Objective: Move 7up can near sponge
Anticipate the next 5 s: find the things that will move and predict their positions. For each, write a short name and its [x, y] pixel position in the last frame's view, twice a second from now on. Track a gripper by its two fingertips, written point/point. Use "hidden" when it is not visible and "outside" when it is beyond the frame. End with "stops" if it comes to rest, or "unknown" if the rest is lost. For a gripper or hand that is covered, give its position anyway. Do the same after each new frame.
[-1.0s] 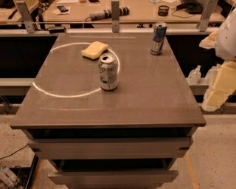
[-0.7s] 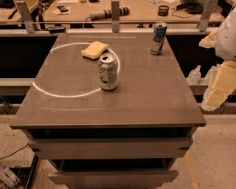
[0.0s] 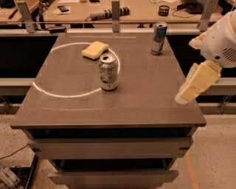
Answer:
silver-green 7up can: [108, 72] [108, 72] [108, 72] [108, 72] [108, 72] [108, 72] [108, 72] [107, 73] [102, 76] [111, 66] [120, 55]
robot gripper: [179, 100]/[190, 43] [158, 91]/[175, 43] [138, 82]/[160, 42] [120, 78]/[143, 40] [110, 80]/[132, 43] [101, 83]/[123, 47] [95, 86]/[116, 50] [93, 86]/[110, 57] [95, 81]/[104, 65] [104, 69]/[113, 55] [113, 58]/[122, 45]

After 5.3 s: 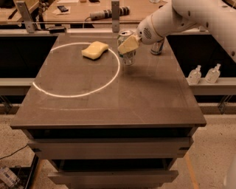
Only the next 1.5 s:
silver-green 7up can: [126, 48] [122, 46] [118, 45] [115, 44]
robot gripper: [119, 50]/[127, 38] [115, 48]/[123, 36] [111, 45]/[119, 35] [108, 44]/[116, 34]

